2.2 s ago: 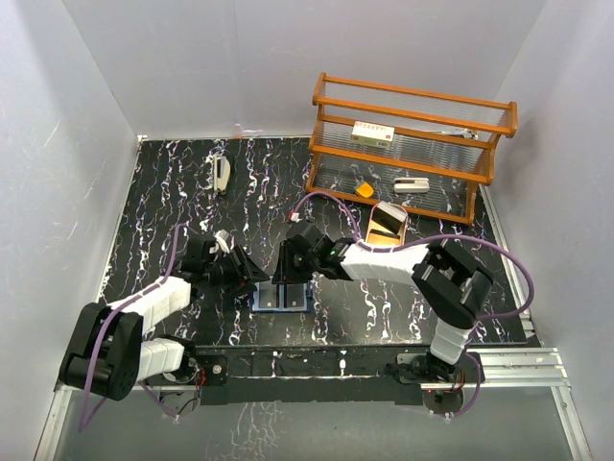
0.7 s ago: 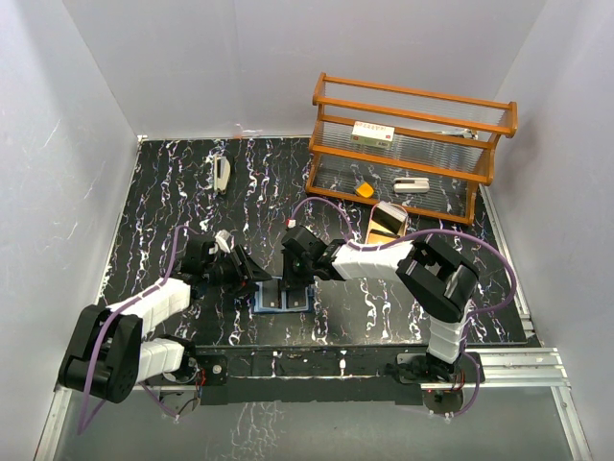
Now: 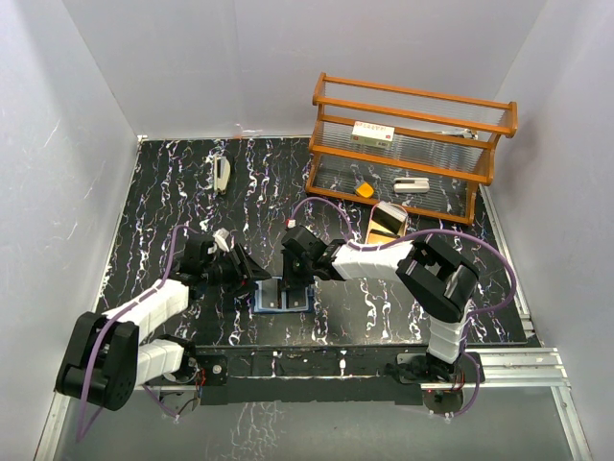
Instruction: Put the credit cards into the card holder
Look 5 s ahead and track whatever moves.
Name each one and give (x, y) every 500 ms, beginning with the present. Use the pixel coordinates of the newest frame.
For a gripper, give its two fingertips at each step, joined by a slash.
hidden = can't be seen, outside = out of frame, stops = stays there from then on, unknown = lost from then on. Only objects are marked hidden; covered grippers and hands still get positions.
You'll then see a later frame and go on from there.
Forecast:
robot's left gripper: (258, 285)/(269, 275) (266, 283)/(275, 273) (274, 279)/(280, 268) (277, 282)/(284, 272) (279, 286)/(287, 275) (276, 275)/(288, 266) (258, 267)/(280, 261) (252, 273)/(276, 268) (251, 273)/(276, 268) (249, 275)/(275, 269) (247, 280)/(273, 271)
robot's right gripper: (282, 288)/(283, 288) (281, 288)/(283, 288) (278, 285)/(282, 285) (290, 281)/(295, 280) (327, 246)/(341, 244) (364, 216)/(385, 211) (374, 215)/(394, 207) (381, 221)/(399, 211) (386, 218)/(399, 211) (388, 217)/(397, 212) (392, 214)/(397, 211)

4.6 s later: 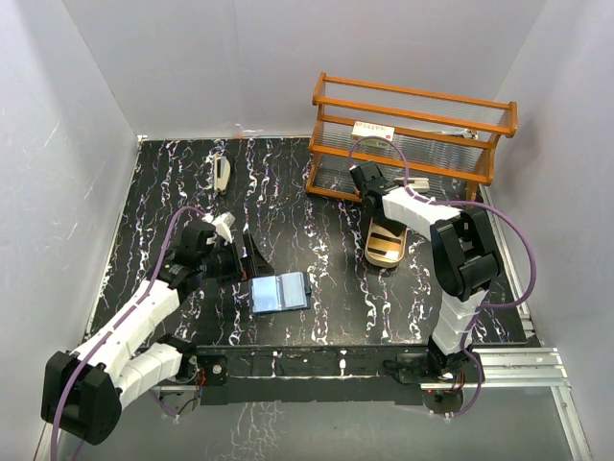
black credit card: (388, 224) (389, 224) (390, 224) (390, 223) (379, 216) (325, 233) (298, 260) (289, 279) (290, 289) (293, 288) (295, 288)
robot's left gripper: (248, 277)/(273, 270) (247, 280)/(273, 272) (248, 282)/(273, 274) (248, 287)/(271, 278) (248, 293)/(263, 287) (251, 294)/(262, 289) (258, 294)/(259, 293) stops
robot's right gripper: (389, 217)/(397, 213) (392, 213)/(397, 210) (391, 212)/(393, 211) (392, 206)/(395, 205) (381, 203)/(383, 202) (323, 230)/(325, 230) (301, 254)/(303, 254) (292, 273)/(294, 273) (293, 281)/(295, 281) (300, 281)/(301, 281) (299, 282)/(301, 282)

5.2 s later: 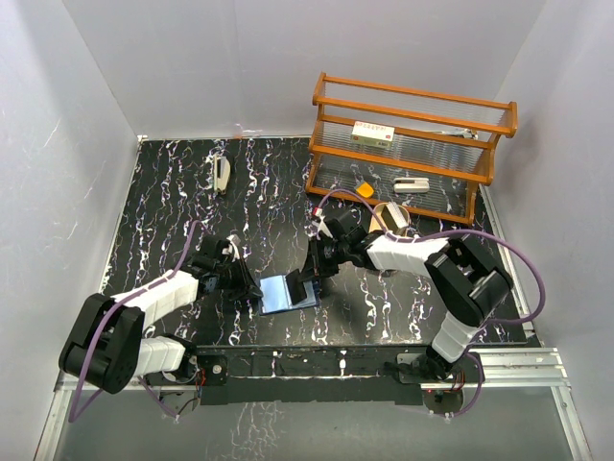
black credit card: (296, 287) (295, 289) (291, 290) (288, 292) (286, 291) stops
robot's right gripper: (299, 279)/(301, 279) (297, 282)/(298, 282) (294, 285)/(295, 285) (291, 286)/(292, 286) (291, 283)/(292, 283) (286, 284)/(287, 285) (285, 286)/(287, 286) (284, 288)/(286, 289) (288, 286)/(290, 286) stops

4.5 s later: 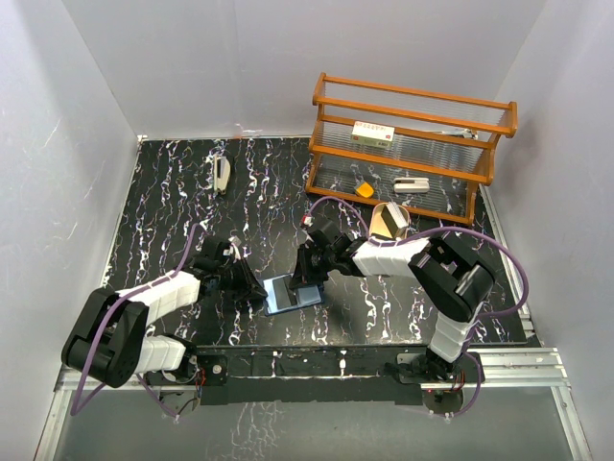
robot's left gripper: (263, 294)/(265, 293) (264, 294)/(266, 293) (265, 293)/(267, 292) (265, 292)/(267, 291) (259, 282)/(271, 275) (249, 266)/(275, 257) (242, 264)/(269, 258) (244, 263)/(271, 262) stops
robot's right gripper: (291, 286)/(293, 286) (287, 285)/(293, 286) (286, 286)/(294, 286) (281, 288)/(287, 288) (288, 280)/(300, 279) (319, 230)/(338, 226) (369, 214)/(389, 209) (387, 217)/(406, 211) (394, 216)/(408, 211) stops

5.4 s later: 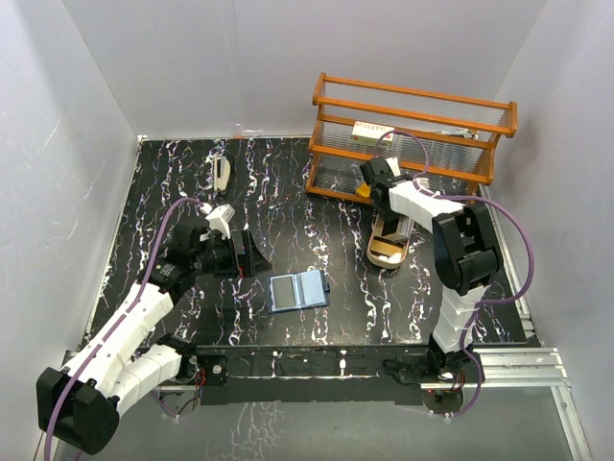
robot's left gripper: (244, 267)/(271, 265) (245, 267)/(271, 266) (249, 269)/(274, 267) (257, 271)/(278, 267) (257, 271)/(278, 267) (257, 274)/(278, 269) (259, 273)/(279, 269) stops
robot's right gripper: (396, 217)/(407, 215) (400, 214)/(406, 214) (392, 212)/(415, 216) (385, 219)/(401, 223) (393, 222)/(400, 224) (393, 211)/(395, 212) (393, 210)/(402, 213) (393, 223)/(396, 225) (390, 218)/(392, 219) (385, 219)/(392, 221) (386, 225)/(395, 228)

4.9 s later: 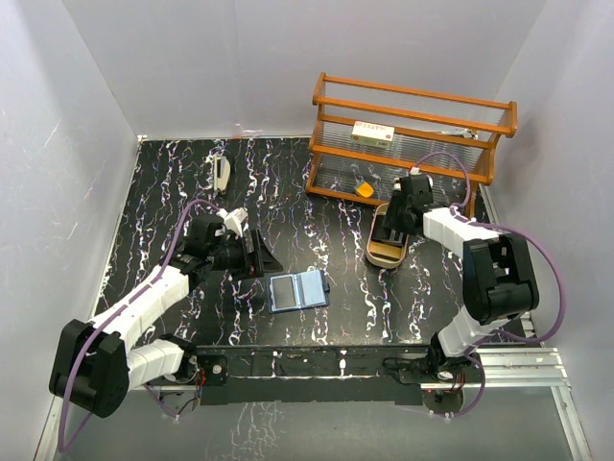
oval wooden card tray: (389, 236) (384, 235) (377, 234) (369, 232) (363, 229) (361, 228) (361, 228) (361, 228) (363, 229) stops
black credit card: (387, 230) (382, 229) (375, 228) (369, 227) (364, 225) (363, 225) (364, 225) (365, 224) (367, 223) (370, 222) (368, 211)
robot's left gripper: (263, 273)/(282, 267) (264, 273)/(282, 267) (264, 275)/(282, 269) (265, 276)/(282, 269) (272, 274)/(288, 267) (298, 239)/(312, 234) (317, 229)/(329, 225) (326, 234)/(337, 229) (335, 239)/(345, 235) (340, 243)/(349, 239) (332, 233)/(345, 229)
robot's right gripper: (387, 224)/(399, 228) (387, 224)/(389, 224) (377, 222)/(381, 223) (367, 221)/(374, 224) (363, 213)/(370, 217) (360, 209)/(367, 213) (358, 203)/(365, 206) (361, 204)/(366, 207) (366, 204)/(369, 208) (371, 209)/(372, 211) (379, 199)/(381, 200)

